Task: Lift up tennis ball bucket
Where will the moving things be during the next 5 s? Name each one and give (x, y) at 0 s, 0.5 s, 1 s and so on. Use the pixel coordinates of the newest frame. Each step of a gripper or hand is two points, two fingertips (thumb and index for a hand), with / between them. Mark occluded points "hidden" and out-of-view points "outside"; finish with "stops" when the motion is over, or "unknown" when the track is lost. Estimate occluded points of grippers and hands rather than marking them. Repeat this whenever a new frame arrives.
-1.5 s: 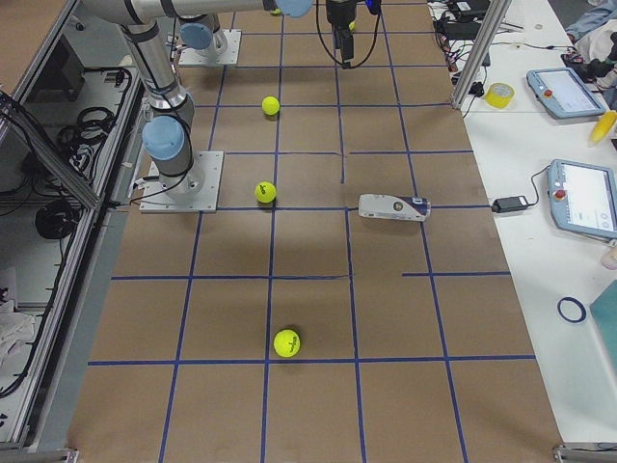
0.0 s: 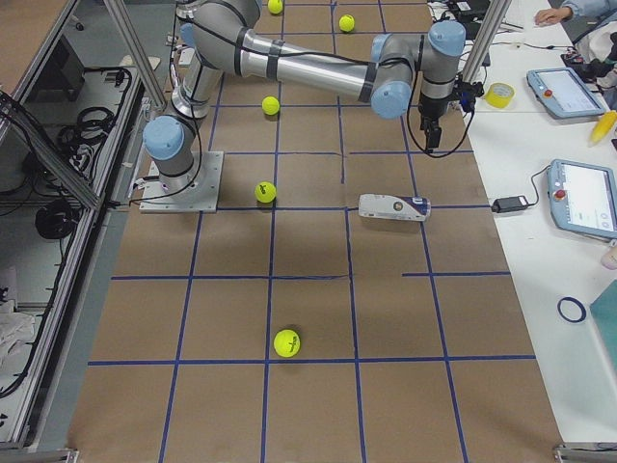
white tennis ball can: (393, 207) (393, 207) (393, 207) (389, 190) (380, 155) (371, 120) (359, 99) (352, 91) (348, 87) (344, 84) (339, 84)
robot's right gripper: (423, 129)/(428, 151) (428, 178)/(430, 201) (425, 194)/(427, 217) (422, 200)/(424, 221) (420, 168)/(425, 186) (394, 108)/(403, 122) (368, 78)/(381, 89) (353, 74)/(370, 77) (340, 71)/(356, 71) (334, 66)/(354, 65) (350, 59)/(373, 62)

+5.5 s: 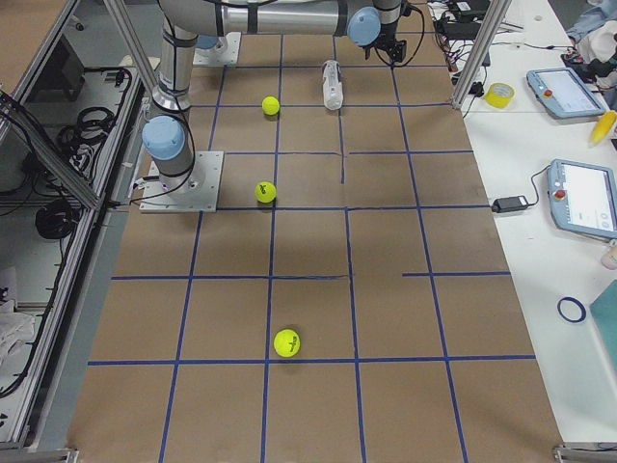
white tennis ball can: (333, 85) (333, 85) (334, 85) (334, 85) (335, 85) (335, 85) (341, 76) (348, 67) (355, 60) (361, 58) (367, 56)
robot's left gripper: outside (338, 11)/(340, 15) (345, 39)/(348, 41) (348, 58)/(351, 57) (342, 65)/(346, 63) (334, 70)/(338, 68) (332, 71)/(336, 70) (343, 65)/(345, 65) (366, 37)/(366, 37) (378, 24)/(378, 24) (379, 38)/(379, 38)
robot's right gripper: (368, 59)/(391, 68) (376, 68)/(394, 86) (365, 75)/(372, 95) (343, 75)/(346, 94) (337, 63)/(341, 82) stops

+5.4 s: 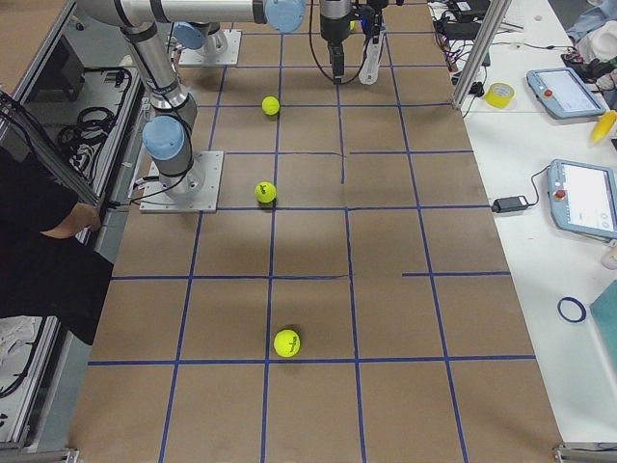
white tennis ball can: (372, 54) (369, 57) (369, 56) (369, 54) (365, 54) (361, 54) (360, 55) stops
hand of passer-by on the left: (92, 226)/(96, 230) (96, 203)/(101, 208) outside outside outside outside outside outside outside outside outside
robot's left gripper: (376, 44)/(376, 44) (372, 47)/(372, 47) (371, 48)/(371, 49) (370, 39)/(369, 48) (368, 39)/(367, 48) (362, 46)/(362, 46) (359, 46)/(359, 46) (360, 42)/(359, 49) (360, 29)/(359, 41) outside/(357, 5) outside

